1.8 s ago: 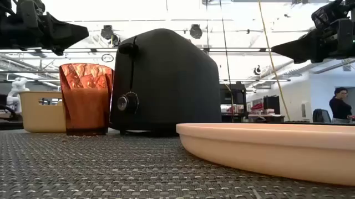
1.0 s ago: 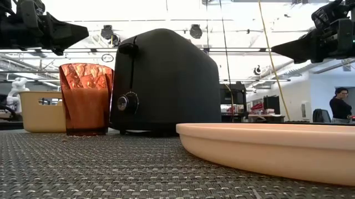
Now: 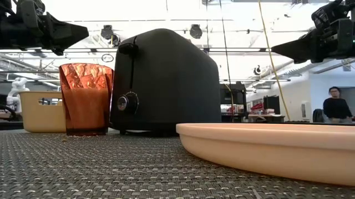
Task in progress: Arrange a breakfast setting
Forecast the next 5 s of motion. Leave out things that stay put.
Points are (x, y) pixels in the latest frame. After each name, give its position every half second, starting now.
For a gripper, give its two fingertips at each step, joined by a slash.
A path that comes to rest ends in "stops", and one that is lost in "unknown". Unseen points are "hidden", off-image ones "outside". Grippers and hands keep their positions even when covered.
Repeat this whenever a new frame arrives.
robot's left gripper: (90, 33)/(89, 30) (90, 30)/(88, 26) (90, 31)/(88, 23) (88, 28)/(86, 14) (90, 18)/(88, 1) (130, 41)/(137, 37) (140, 68)/(146, 64) (149, 80)/(155, 77) (155, 80)/(160, 78) (155, 79)/(160, 79) (157, 77)/(159, 77)

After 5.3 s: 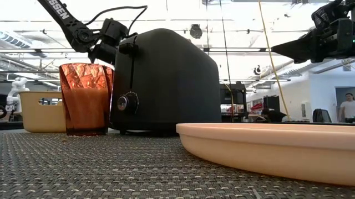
blue cereal box: hidden hidden (180, 73) (194, 36) (209, 27) (217, 23) (216, 22) (214, 23) (215, 25) (215, 25) (212, 23)
robot's left gripper: (158, 74)/(160, 74) (160, 70)/(160, 70) (164, 55)/(164, 55) (175, 25)/(175, 25) (186, 5)/(186, 4) outside outside outside outside outside outside
robot's right gripper: (275, 54)/(274, 54) (275, 54)/(274, 55) (275, 35)/(274, 36) (282, 11)/(275, 25) outside/(277, 17) outside/(265, 11) outside/(253, 4) outside/(252, 12) (250, 8)/(253, 21) (250, 6)/(251, 21) (252, 4)/(251, 18)

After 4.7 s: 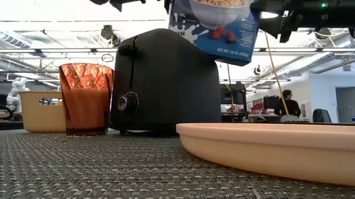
blue cereal box: (214, 24) (211, 22) (207, 21) (206, 19) (202, 17) stops
robot's right gripper: (250, 7)/(250, 22) (254, 3)/(253, 17) (254, 2)/(252, 16) outside/(249, 6) outside outside outside outside outside outside outside

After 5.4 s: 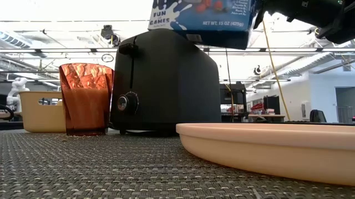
blue cereal box: (203, 18) (206, 18) (209, 17) (212, 15) (219, 14) (221, 13) (224, 10) (232, 4) (240, 1) (243, 1) (244, 1)
robot's left gripper: outside outside outside outside outside (124, 4)/outside (129, 8)/outside outside outside (190, 14)/outside (220, 6)/outside

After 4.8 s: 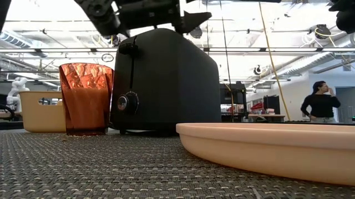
robot's left gripper: (211, 12)/outside outside outside outside outside outside outside outside outside outside outside

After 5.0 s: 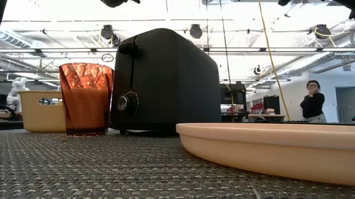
blue cereal box: hidden hidden hidden hidden hidden hidden (165, 1) (191, 3) (217, 5) (232, 6) (229, 4)

